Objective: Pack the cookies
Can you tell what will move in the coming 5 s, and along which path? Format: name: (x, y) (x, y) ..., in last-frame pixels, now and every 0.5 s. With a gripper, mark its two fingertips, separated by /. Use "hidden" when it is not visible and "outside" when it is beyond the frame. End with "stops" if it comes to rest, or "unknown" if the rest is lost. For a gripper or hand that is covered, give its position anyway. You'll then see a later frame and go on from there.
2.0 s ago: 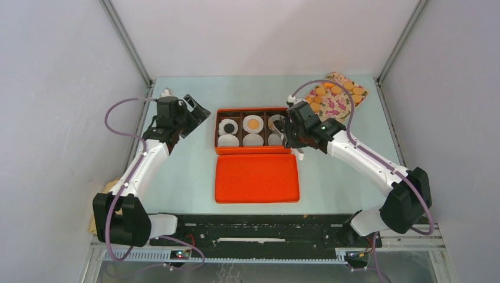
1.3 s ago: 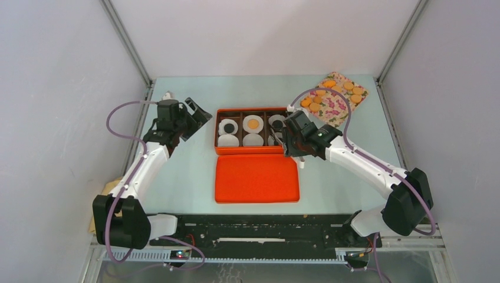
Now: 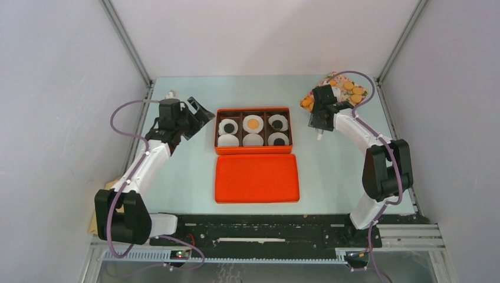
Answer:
metal tongs: (321, 118) (320, 116) (319, 117) (318, 114) (317, 110) (316, 106) (276, 142) (270, 150) (268, 150) (297, 123) (326, 111)
round orange cookie: (315, 107) hidden hidden hidden hidden (314, 91) (264, 127) (256, 140) stops
robot's right gripper: (315, 126)/(324, 128) (312, 117)/(322, 119) (313, 122)/(321, 124) (312, 124)/(321, 126) (313, 123)/(321, 125) (313, 109)/(321, 111) (276, 147)/(285, 145) (268, 156)/(276, 154) (266, 156)/(277, 152) (286, 131)/(297, 130) (322, 119)/(332, 121)

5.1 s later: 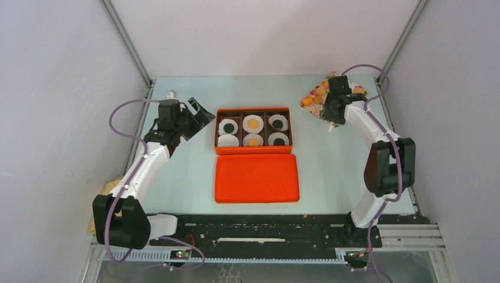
metal tongs: (332, 109) (336, 99) (339, 93) (338, 95) (297, 112) (257, 137) (248, 147) (245, 147) (249, 141) (264, 134) (315, 134)
round orange cookie: hidden hidden hidden hidden hidden (242, 124) (232, 139) (229, 141) stops
robot's left gripper: (199, 128)/(213, 116) (199, 129)/(213, 117) (200, 130)/(214, 119) (200, 131)/(214, 119) (194, 130)/(209, 117) (189, 129)/(203, 116) (189, 129)/(203, 116) (189, 130)/(204, 117) (189, 130)/(204, 117) (189, 129)/(204, 116) (193, 129)/(208, 117)
robot's right gripper: (326, 119)/(335, 121) (327, 108)/(335, 111) (331, 102)/(339, 105) (327, 106)/(335, 109) (303, 112)/(311, 113) (254, 145)/(262, 142) (248, 152)/(255, 149) (244, 153)/(251, 150) (245, 153)/(253, 150) (264, 136)/(270, 134) (331, 145)/(337, 146)

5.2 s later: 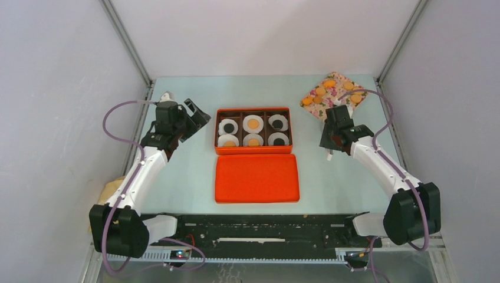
orange box lid: (257, 178) (257, 178) (257, 178) (257, 178) (256, 178) (256, 178) (253, 187) (254, 189) (261, 178) (270, 168) (274, 170)
metal tongs: (334, 134) (314, 147) (312, 145) stops
robot's left gripper: (194, 129)/(209, 117) (194, 129)/(209, 117) (194, 130)/(209, 117) (198, 137)/(213, 126) (199, 137)/(215, 127) (196, 142)/(212, 132) (193, 148)/(209, 139) (214, 142)/(224, 139) (246, 151)/(257, 155) (256, 148)/(263, 153) (262, 154)/(264, 156)
robot's right gripper: (323, 144)/(329, 145) (309, 154)/(315, 155) (307, 151)/(320, 153) (302, 139)/(322, 140) (291, 173)/(308, 171) (296, 175)/(296, 175) (293, 180)/(293, 180) (295, 171)/(295, 171) (299, 157)/(299, 157) (302, 144)/(302, 144) (300, 132)/(300, 132)

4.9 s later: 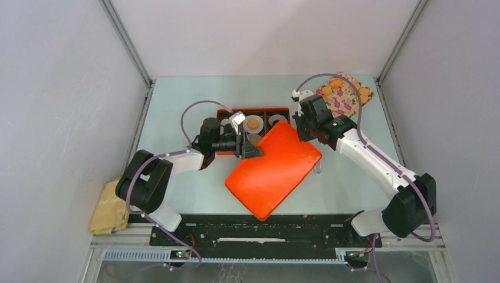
orange box lid: (273, 170) (280, 170) (278, 152) (270, 109) (264, 125) (265, 121) (286, 104) (282, 98) (256, 107) (252, 118) (250, 125)
robot's left gripper: (261, 151)/(264, 154) (263, 155)/(264, 155) (264, 136)/(265, 136) (252, 98)/(253, 97) (247, 113)/(248, 112) (243, 111)/(245, 110) (226, 69)/(238, 63) (212, 91)/(212, 91) (202, 106)/(202, 106) (200, 122)/(200, 122) (202, 122)/(202, 122)
robot's right gripper: (300, 133)/(300, 133) (298, 129)/(300, 128) (285, 114)/(303, 108) (262, 163)/(275, 149) (255, 160)/(262, 151) (258, 152)/(258, 152) (280, 128)/(281, 128) (299, 94)/(299, 94) (288, 104)/(287, 104) (283, 109)/(283, 109) (279, 117)/(279, 117)

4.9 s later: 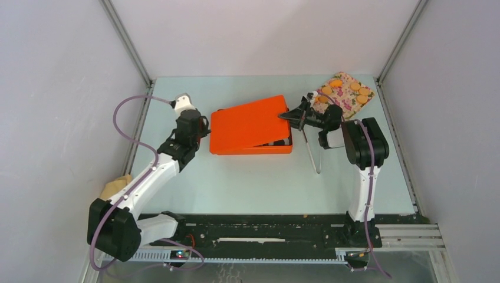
orange box lid: (250, 125) (252, 124) (254, 124) (258, 124) (262, 125) stops
orange compartment box: (253, 131) (254, 131) (255, 131) (259, 130) (262, 130) stops
robot's left gripper: (202, 122)/(202, 122) (207, 124)/(207, 124) (223, 126)/(223, 126) (246, 130)/(246, 130) (255, 131)/(255, 131) (257, 132)/(257, 132) (257, 134)/(257, 134) (257, 135)/(257, 135) (258, 135)/(258, 135) (257, 136)/(257, 136) (247, 126)/(247, 126)
robot's right gripper: (279, 117)/(279, 117) (283, 115)/(283, 116) (285, 119)/(285, 119) (289, 118)/(288, 120) (296, 115)/(300, 125) (305, 121)/(313, 129) (303, 114)/(303, 114) (299, 134)/(299, 134) (295, 105)/(295, 105) (294, 112)/(294, 112) (292, 108)/(292, 108)

